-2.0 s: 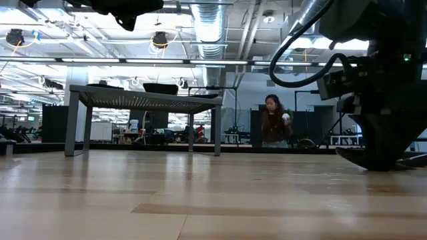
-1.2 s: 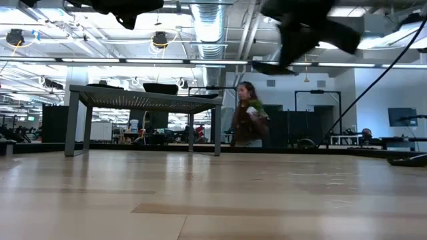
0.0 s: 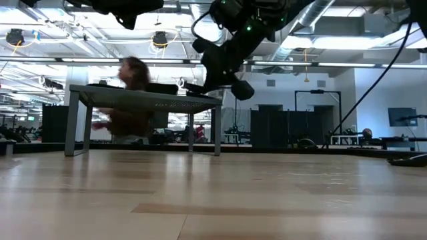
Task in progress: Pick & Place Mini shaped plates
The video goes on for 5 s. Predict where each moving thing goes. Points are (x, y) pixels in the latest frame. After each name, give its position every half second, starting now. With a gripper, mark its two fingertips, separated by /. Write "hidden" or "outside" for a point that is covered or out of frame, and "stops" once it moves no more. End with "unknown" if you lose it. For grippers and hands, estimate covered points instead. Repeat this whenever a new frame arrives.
black mini plate: (197, 89) (192, 92) (191, 91) (190, 91) (187, 91) hidden hidden hidden hidden hidden hidden
robot's right gripper: (203, 93)/(203, 93) (202, 92)/(199, 88) (192, 87)/(190, 83) (177, 75)/(176, 72) (173, 72)/(173, 72) (175, 85)/(175, 85) (182, 84)/(182, 84) (226, 26)/(226, 26) (348, 86)/(348, 86) (419, 129)/(410, 127) outside/(423, 157)

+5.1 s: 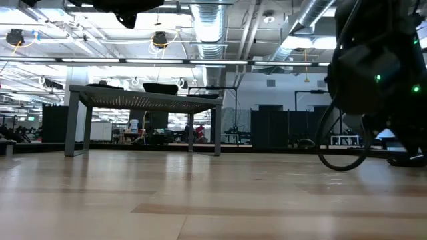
black mini plate: (412, 161) (404, 157) (327, 128) (250, 100) (204, 85) (204, 88) (203, 92) (202, 94) stops
robot's right gripper: outside/(417, 158) (419, 165)/(418, 164) (288, 96)/(288, 96) (203, 62)/(202, 62) (207, 90)/(207, 89) (206, 89)/(204, 85) (211, 83)/(209, 78) (204, 89)/(203, 86) (198, 85)/(198, 85) (200, 86)/(200, 86) (186, 97)/(186, 97)

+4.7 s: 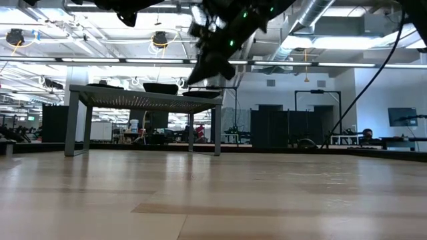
robot's left gripper: outside outside outside (163, 8)/(163, 5) (111, 1)/outside outside (84, 18)/(77, 14) (86, 40)/(79, 38) (90, 16)/(82, 13) (91, 8)/(85, 3) (84, 4)/outside
robot's right gripper: (188, 83)/(187, 83) (185, 93)/(185, 93) (188, 92)/(188, 92) (214, 47)/(214, 47) (293, 61)/(293, 61) (333, 45)/(333, 45) (332, 64)/(332, 64) (331, 61)/(331, 61) (328, 76)/(328, 76) (325, 72)/(325, 72) (325, 72)/(325, 72)

